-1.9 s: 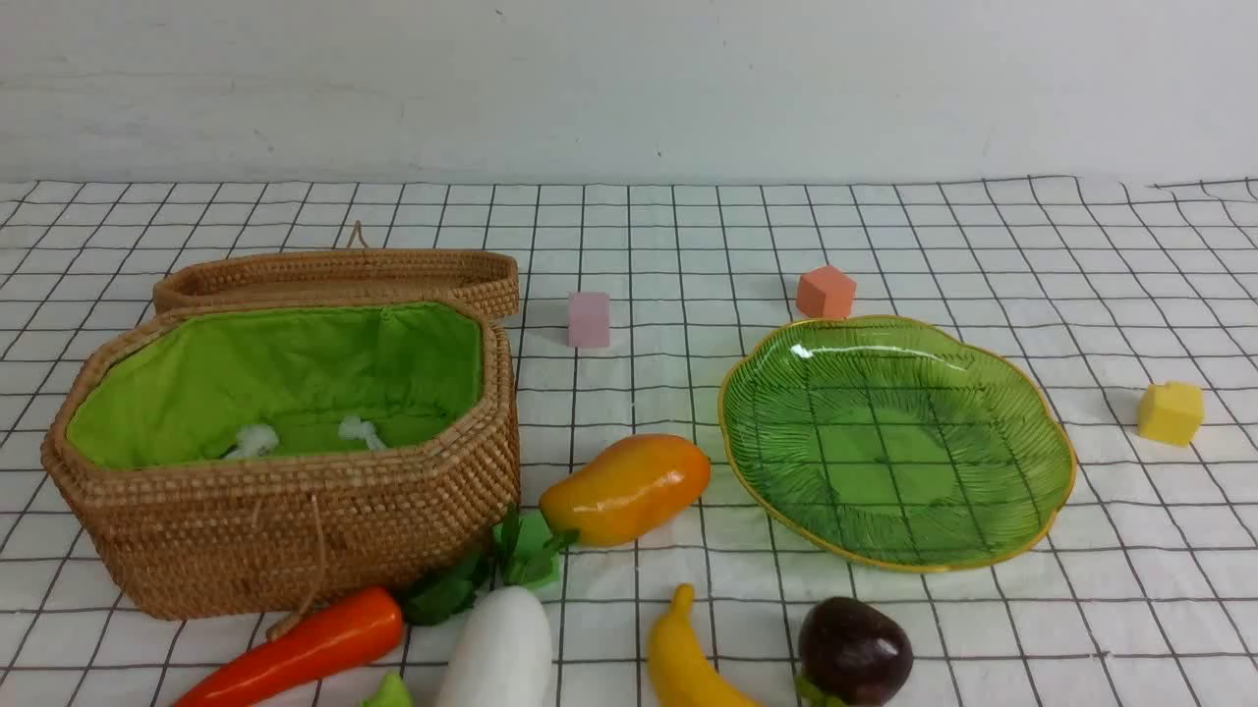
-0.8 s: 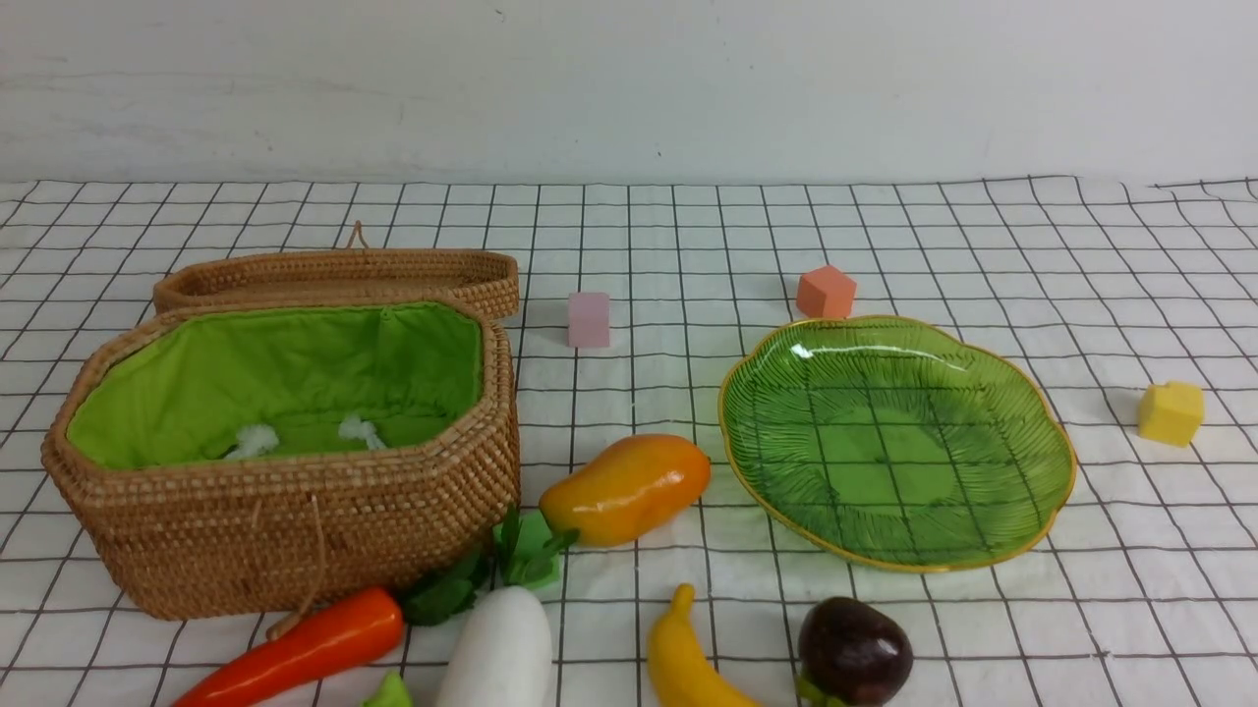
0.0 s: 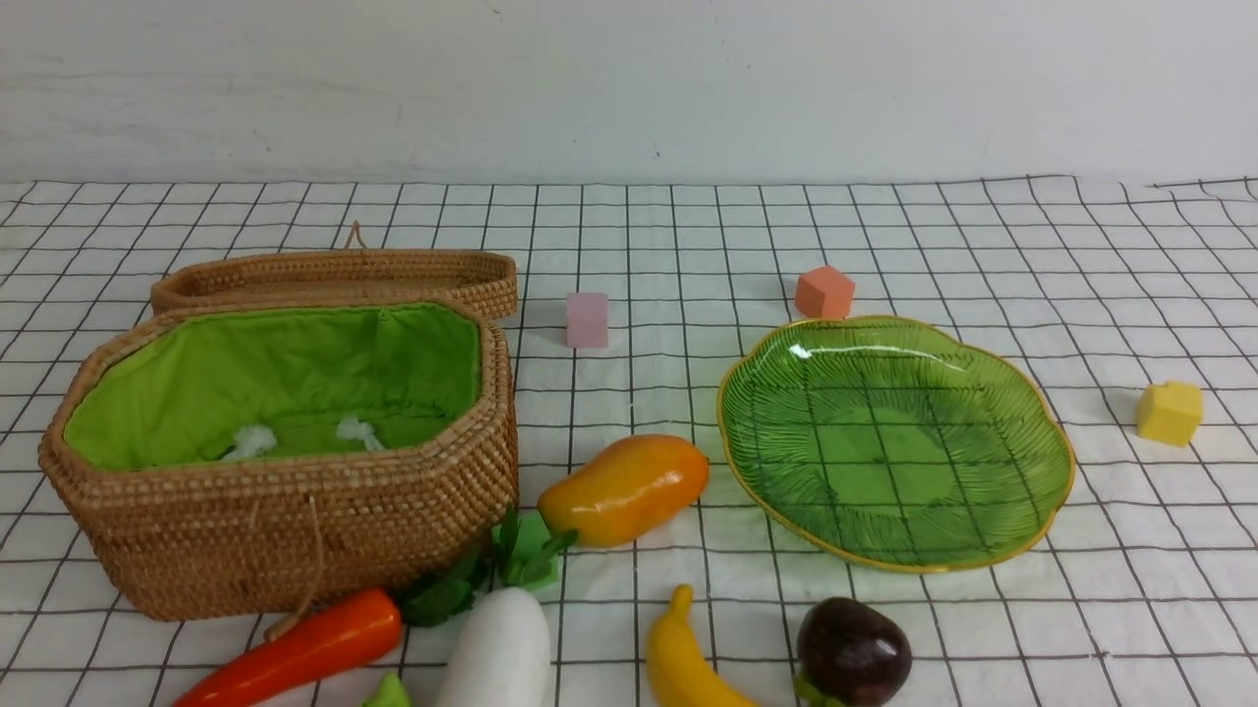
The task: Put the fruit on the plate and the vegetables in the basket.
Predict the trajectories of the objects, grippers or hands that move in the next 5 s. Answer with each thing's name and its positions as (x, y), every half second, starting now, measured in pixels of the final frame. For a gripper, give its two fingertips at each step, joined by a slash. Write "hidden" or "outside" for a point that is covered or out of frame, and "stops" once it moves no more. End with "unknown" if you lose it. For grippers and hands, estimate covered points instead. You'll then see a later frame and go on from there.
orange carrot with green leaves: (320, 640) (320, 640) (320, 640) (320, 640) (320, 640) (324, 638) (255, 599) (244, 295) (303, 385) (338, 440) (338, 440)
robot's left gripper: outside outside (17, 502)/(78, 496) (240, 655)/outside (165, 636)/(241, 701) (233, 671)/outside (154, 650)/(184, 685) (135, 322)/(162, 368) (121, 320)/(215, 400) (232, 640)/(315, 697) outside

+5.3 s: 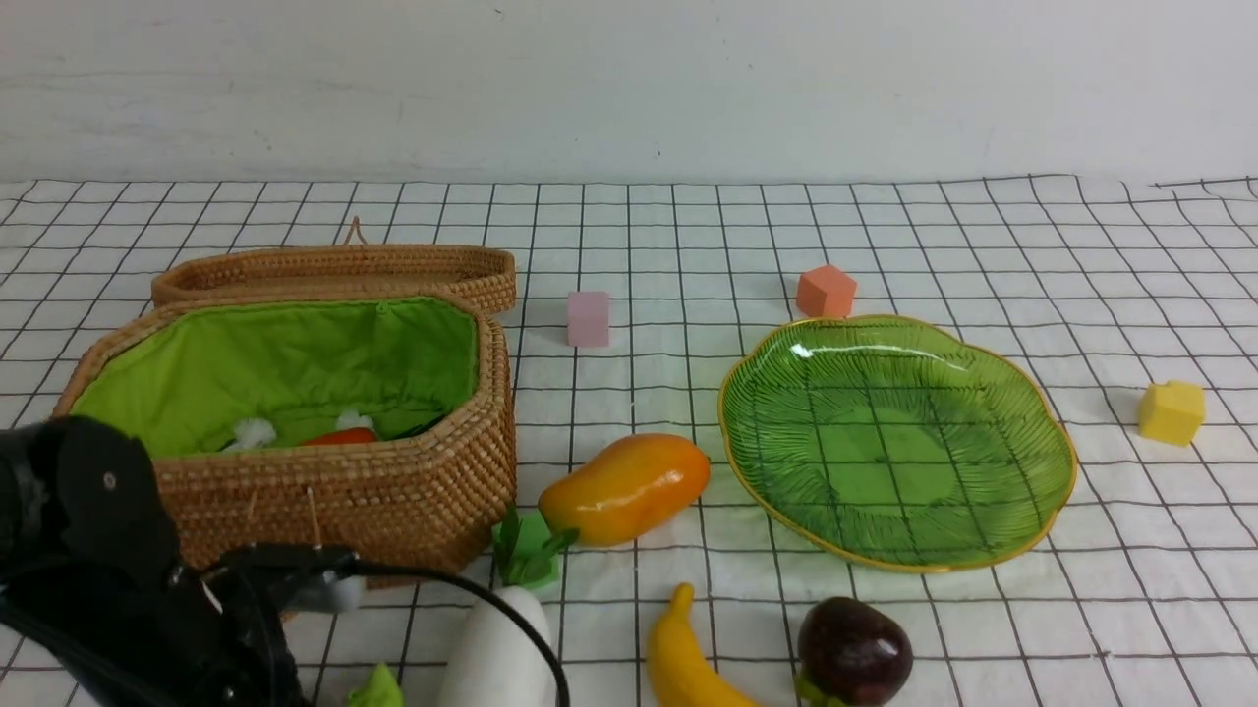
light green gourd: (374, 693) (306, 566) (292, 478) (279, 391) (318, 407) hidden hidden hidden (322, 405) stops
white radish with green leaves: (501, 644) (501, 644) (501, 644) (501, 644) (501, 644) (501, 645) (489, 636) (413, 515) (337, 394) (318, 379) (318, 386)
robot's left gripper: outside (224, 440)/(286, 476) (245, 373)/(297, 416) (233, 366)/(291, 404) (199, 387)/(314, 421) (452, 677)/(559, 695) outside (237, 179)/(354, 213) (255, 231)/(355, 249) (269, 280)/(365, 292) (374, 295)/(374, 295)

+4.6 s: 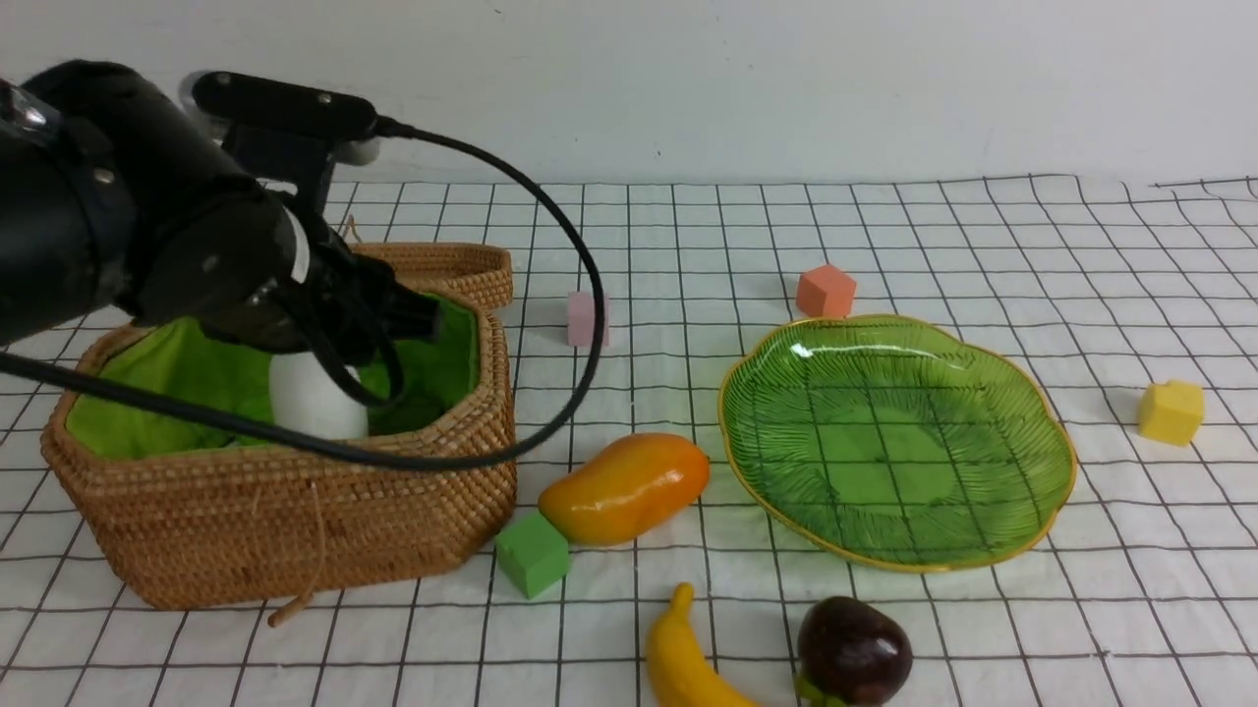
dark purple mangosteen: (853, 654) (853, 654) (853, 654) (853, 654) (849, 654) (851, 616) (902, 443) (887, 446) hidden (959, 393) (959, 393)
yellow banana: (690, 672) (690, 672) (690, 672) (690, 672) (690, 672) (690, 672) (690, 672) (690, 672) (690, 672) (706, 676) (791, 499)
robot's left gripper: (309, 318)/(372, 332) (287, 243)/(287, 243) outside (52, 651)/(52, 651) (49, 656)/(49, 656) (48, 655)/(51, 655) (51, 645)/(58, 645) (46, 653)/(56, 652) stops
robot's right gripper: outside outside outside (1187, 488)/(1239, 486) (843, 655)/(946, 622) (801, 637)/(886, 622) (868, 370)/(951, 372) (857, 365)/(953, 375) (807, 603)/(868, 529) outside (815, 361)/(858, 364)

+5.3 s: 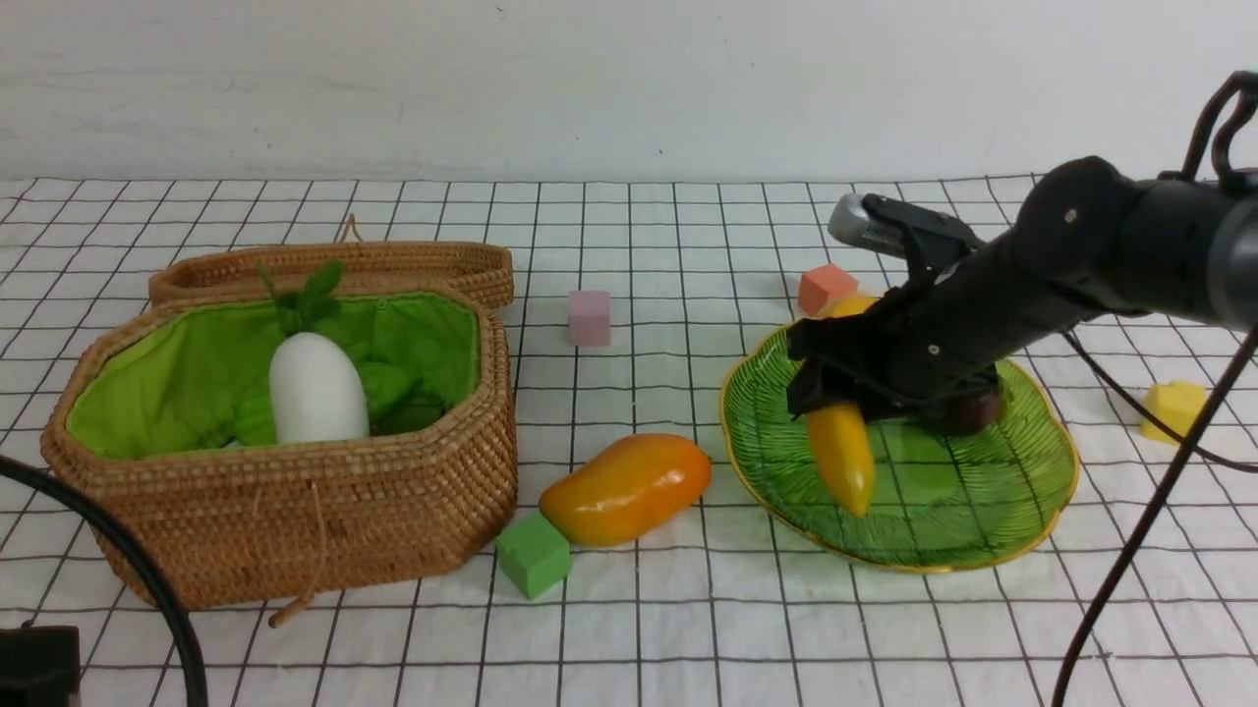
yellow banana: (837, 405) (816, 411) (794, 418) stops
orange mango: (627, 489) (625, 489) (624, 489) (676, 419) (822, 323) (887, 394) (883, 423) (879, 452) (877, 465) stops
robot's left gripper: (37, 656)/(59, 654) (34, 660)/(59, 658) (21, 682)/(49, 680) (9, 701)/(40, 699) (13, 690)/(48, 688) (17, 679)/(56, 677) outside outside outside outside outside
robot's right gripper: (792, 400)/(842, 408) (706, 407)/(722, 330) (625, 525)/(618, 429) (657, 539)/(655, 457) (836, 394)/(904, 363) (879, 396)/(971, 378) (1095, 530)/(1134, 525) (1176, 652)/(1176, 652) stops

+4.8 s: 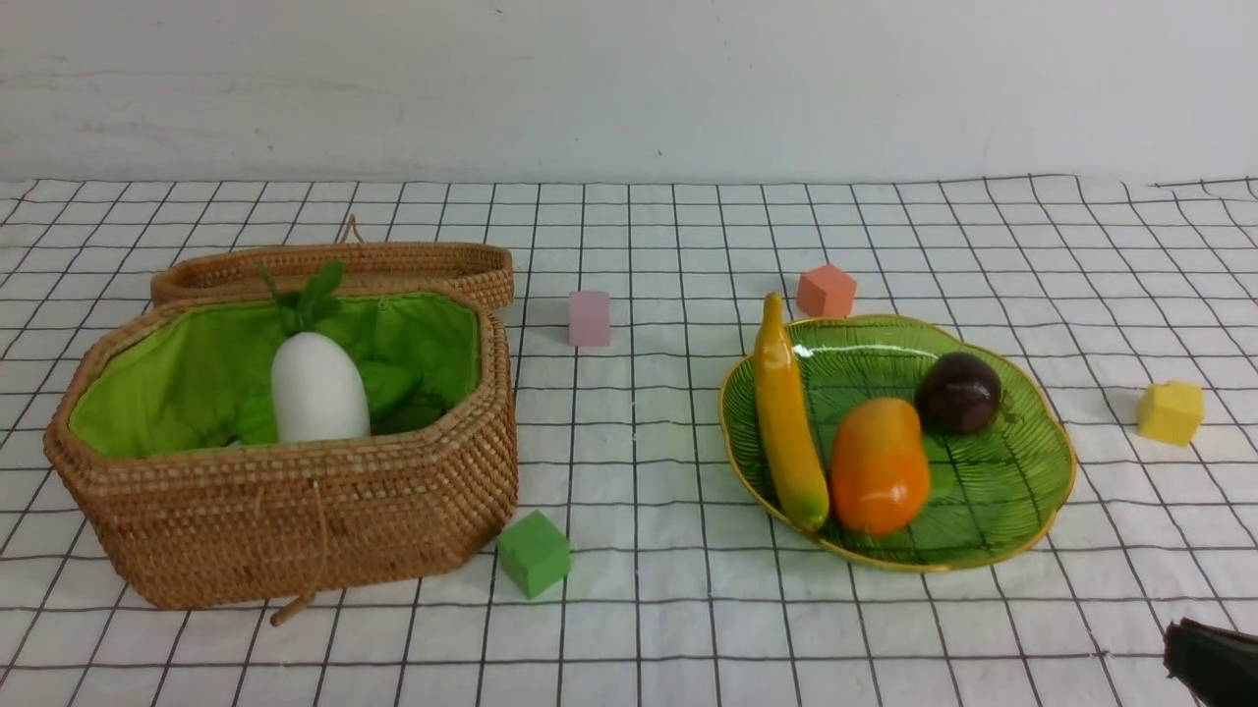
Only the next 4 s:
robot's right gripper: (1175, 650)/(1177, 650) (1173, 651)/(1179, 650) (1173, 651)/(1179, 650) (1172, 651)/(1180, 650) outside outside stops

